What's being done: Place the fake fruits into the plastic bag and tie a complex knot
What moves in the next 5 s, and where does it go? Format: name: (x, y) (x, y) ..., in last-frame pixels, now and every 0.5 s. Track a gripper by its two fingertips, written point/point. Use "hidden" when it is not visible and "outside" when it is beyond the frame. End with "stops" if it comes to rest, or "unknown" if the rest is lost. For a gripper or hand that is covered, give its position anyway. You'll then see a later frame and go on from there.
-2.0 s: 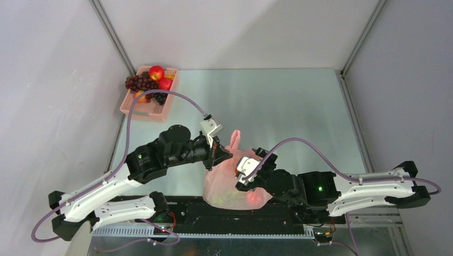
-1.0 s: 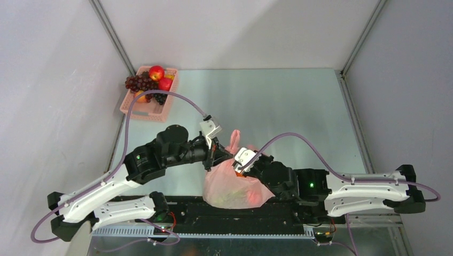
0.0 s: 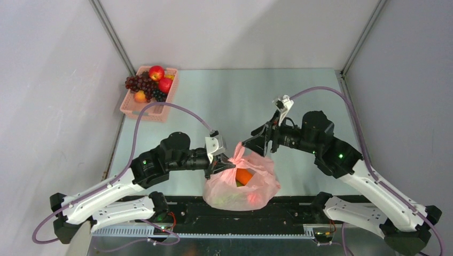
robot's left gripper: (236, 165)/(236, 165) (236, 165)/(236, 165) (235, 162)/(235, 162) (234, 156)/(234, 156) (233, 160)/(234, 161) (234, 159)/(238, 167) (235, 153)/(241, 161) (240, 161)/(240, 161) (238, 159)/(238, 159) (237, 156)/(237, 156) (239, 160)/(239, 160)
robot's right gripper: (242, 143)/(251, 133) (239, 146)/(244, 140) (242, 144)/(242, 144) (237, 170)/(237, 170) (238, 171)/(238, 171) (239, 173)/(239, 173) (239, 174)/(239, 174) (242, 173)/(242, 173) (239, 179)/(249, 170) (234, 166)/(240, 169) (236, 159)/(240, 164)

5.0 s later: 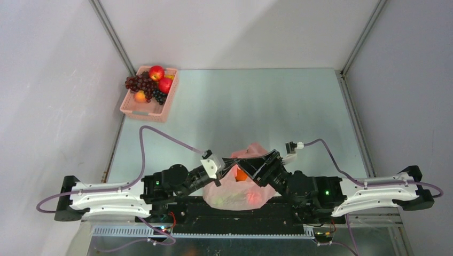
robot's left gripper: (239, 159)/(239, 159) (240, 162)/(240, 162) (242, 164)/(242, 164) (244, 167)/(244, 167) (242, 166)/(242, 166) (240, 168)/(241, 170) (223, 155)/(233, 180) (212, 144)/(225, 159) (229, 151)/(236, 157) (238, 154)/(242, 159) (238, 159)/(240, 163)
robot's right gripper: (236, 159)/(240, 164) (237, 159)/(242, 165) (238, 158)/(243, 164) (238, 160)/(242, 164) (237, 160)/(240, 163) (236, 161)/(238, 163) (237, 160)/(237, 160) (236, 154)/(236, 154) (239, 157)/(239, 157) stops

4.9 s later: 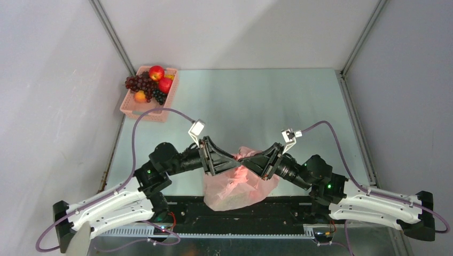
robot's left gripper: (239, 160)/(240, 163) (237, 158)/(238, 159) (235, 156)/(236, 158) (236, 157)/(237, 158) (236, 158)/(236, 158) (235, 159)/(235, 159) (235, 159)/(235, 159) (235, 159)/(235, 159) (233, 156)/(233, 156) (225, 143)/(225, 143) (214, 134)/(214, 134)
robot's right gripper: (239, 159)/(239, 159) (239, 158)/(239, 158) (239, 158)/(239, 158) (240, 158)/(240, 158) (240, 158)/(240, 158) (241, 165)/(243, 161) (244, 183)/(248, 176) (239, 183)/(242, 179) (240, 179)/(240, 179) (252, 181)/(252, 181) (258, 200)/(258, 200)

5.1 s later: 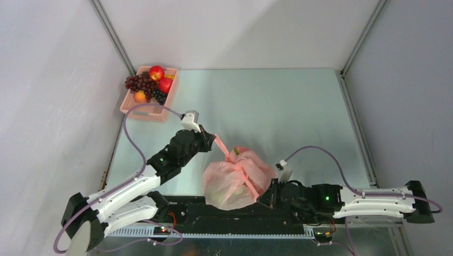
pink plastic bag with fruit: (238, 178) (237, 178) (237, 178) (237, 178) (237, 178) (237, 178) (237, 178) (237, 177) (238, 171) (242, 156) (241, 157)
robot's left gripper: (213, 135)/(213, 135) (218, 135)/(218, 135) (220, 137)/(220, 137) (220, 136)/(220, 136) (220, 138)/(220, 138) (221, 135)/(221, 135) (218, 138)/(227, 138) (224, 140)/(231, 139) (230, 116)/(230, 116) (225, 98)/(225, 98) (223, 110)/(223, 110)
robot's right gripper: (258, 200)/(258, 200) (254, 205)/(259, 203) (252, 199)/(262, 193) (254, 196)/(266, 187) (245, 190)/(256, 181) (248, 187)/(252, 184) (250, 186)/(250, 186) (247, 185)/(247, 185) (250, 179)/(250, 179) (256, 169)/(256, 169) (257, 179)/(257, 179)

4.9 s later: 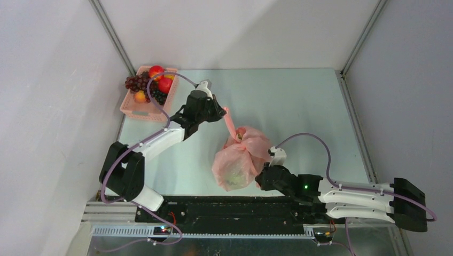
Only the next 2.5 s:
robot's left gripper: (224, 111)/(224, 111) (222, 115)/(222, 115) (205, 106)/(221, 101) (194, 103)/(211, 98) (166, 118)/(185, 114) (140, 124)/(163, 120)
robot's right gripper: (257, 179)/(257, 179) (257, 184)/(257, 184) (251, 189)/(267, 185) (257, 163)/(276, 160) (290, 133)/(310, 137) (310, 129)/(332, 131)

